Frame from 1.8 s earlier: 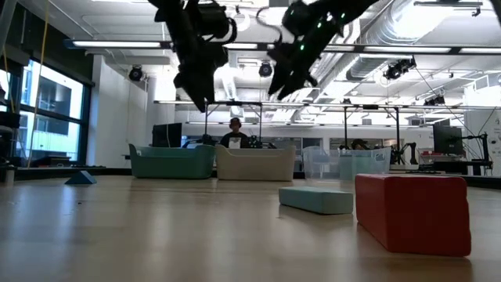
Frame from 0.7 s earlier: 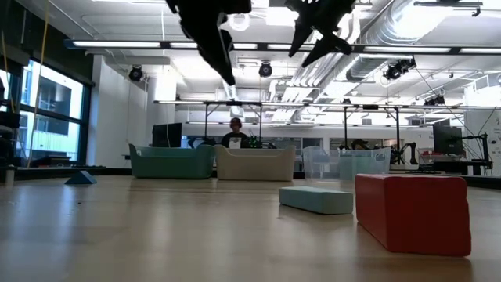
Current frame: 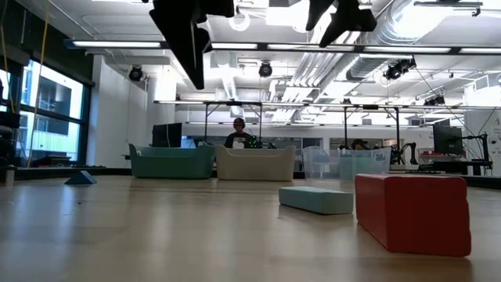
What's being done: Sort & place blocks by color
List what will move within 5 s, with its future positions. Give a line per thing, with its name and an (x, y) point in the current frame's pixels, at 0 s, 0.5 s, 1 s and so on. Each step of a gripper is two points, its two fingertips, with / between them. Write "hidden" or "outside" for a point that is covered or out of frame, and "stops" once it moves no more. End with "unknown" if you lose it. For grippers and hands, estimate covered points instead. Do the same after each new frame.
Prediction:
light teal flat block: (316, 200) (316, 200) (316, 200) (316, 200) (316, 200) (316, 200) (317, 199) (319, 199) (317, 183) (311, 143) (304, 104)
robot's left gripper: (199, 82)/(192, 72) (191, 77)/(190, 63) (173, 77)/(178, 63) (163, 74)/(166, 64) (163, 67)/(167, 59) (165, 68)/(167, 60) (165, 68)/(166, 61) (166, 68)/(165, 61) (169, 69)/(166, 63) (175, 73)/(173, 68) (182, 76)/(184, 72)
robot's right gripper: (308, 33)/(321, 48) (332, 11)/(334, 31) (325, 8)/(331, 33) (314, 45)/(330, 69) (304, 97)/(329, 113) (287, 134)/(322, 149) (297, 192)/(337, 200) (313, 210)/(338, 212) (302, 184)/(317, 186) (276, 122)/(287, 126) (297, 98)/(304, 100)

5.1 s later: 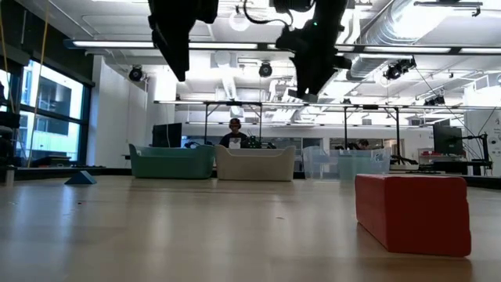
light teal flat block: (303, 96) (317, 106) (325, 128) (326, 149) (326, 164) (326, 173) stops
robot's left gripper: (184, 77)/(186, 72) (183, 80)/(190, 75) (189, 79)/(199, 73) (188, 79)/(199, 73) (188, 79)/(200, 73) (188, 79)/(200, 73) (196, 76)/(211, 67) (215, 60)/(235, 44) (211, 36)/(232, 13) (176, 27)/(197, 2) outside
robot's right gripper: (300, 98)/(307, 99) (317, 108)/(322, 108) (324, 128)/(328, 128) (327, 152)/(331, 152) (328, 168)/(331, 168) (325, 168)/(332, 168) (325, 160)/(333, 160) (321, 126)/(330, 128) (322, 94)/(332, 99) (337, 64)/(341, 75) (353, 27)/(343, 47)

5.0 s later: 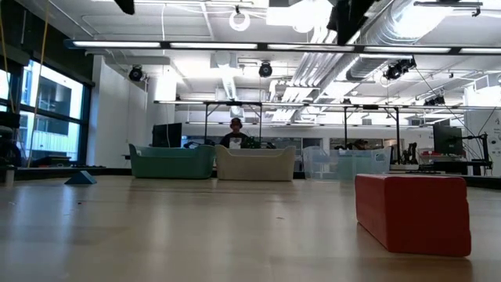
red rectangular block: (412, 214) (412, 214) (412, 214) (412, 214) (412, 214) (411, 214) (404, 212) (362, 184) (295, 85) (265, 50) (265, 54)
robot's left gripper: outside outside outside outside outside outside outside (146, 1)/outside (180, 27)/(204, 3) (218, 42)/(238, 22) (232, 51)/(251, 33)
robot's right gripper: (353, 27)/(343, 47) outside outside/(345, 9) (416, 113)/(336, 112) (417, 175)/(334, 169) (435, 190)/(341, 184) (424, 222)/(362, 215) (375, 195)/(343, 191) (302, 93)/(289, 92) (280, 60)/(275, 60) (279, 73)/(275, 70)

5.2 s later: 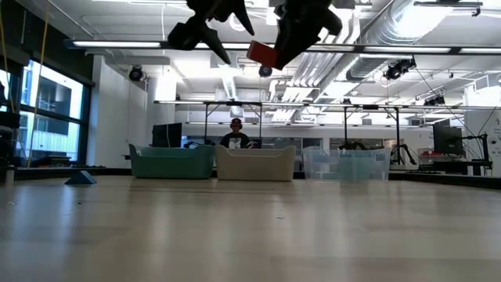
red rectangular block: (265, 55) (261, 48) (258, 40) (256, 35) (257, 36) (255, 41) (227, 68) (205, 103) (196, 133) (191, 149) (188, 156)
robot's left gripper: (235, 54)/(252, 35) (248, 51)/(262, 32) (253, 48)/(267, 28) (257, 44)/(265, 33) (262, 38)/(266, 33) (261, 41)/(264, 36) (235, 69)/(238, 66) (205, 98)/(209, 97) (199, 138)/(202, 137) (195, 153)/(199, 153) (191, 153)/(199, 153)
robot's right gripper: (277, 68)/(274, 65) (277, 56)/(274, 55) (264, 45)/(262, 44) (262, 47)/(261, 46) (264, 49)/(262, 47) (265, 51)/(263, 46) (269, 55)/(268, 48) (262, 52)/(265, 49) (263, 54)/(268, 52) (264, 55)/(270, 54) (266, 57)/(272, 57)

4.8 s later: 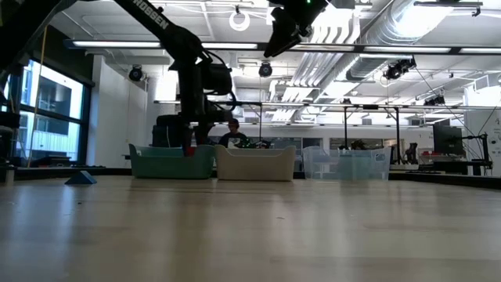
robot's left gripper: (193, 153)/(199, 153) (186, 148)/(195, 148) (185, 124)/(194, 124) (161, 100)/(170, 99) (119, 114)/(127, 114) (96, 142)/(101, 143) (88, 156)/(93, 156) (79, 164)/(82, 165) (70, 182)/(70, 184) (77, 182)/(76, 185) (82, 182)/(80, 185)

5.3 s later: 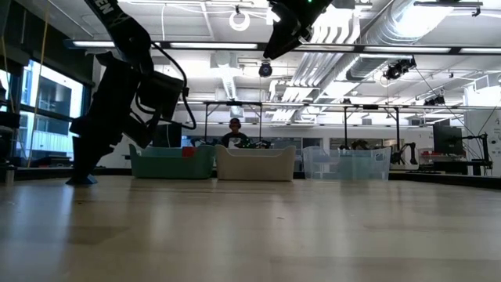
blue triangular block: (81, 179) (113, 167) (153, 153) (211, 124) (236, 116) (240, 124) hidden hidden hidden hidden hidden
robot's left gripper: (83, 183)/(81, 185) (85, 183)/(85, 183) (153, 159)/(153, 159) (216, 119)/(216, 119) (240, 103)/(240, 103) (244, 135)/(244, 135) (240, 155)/(240, 155) (239, 153)/(243, 152) (241, 124)/(247, 122) (232, 57)/(236, 51) (186, 43)/(189, 34)
robot's right gripper: (265, 57)/(271, 59) (265, 57)/(271, 59) (264, 57)/(271, 59) (265, 53)/(275, 54) (265, 43)/(277, 43) (268, 45)/(280, 46) (270, 49)/(281, 50) (270, 49)/(281, 50) (263, 45)/(275, 47) (257, 36)/(268, 39) (259, 37)/(270, 40)

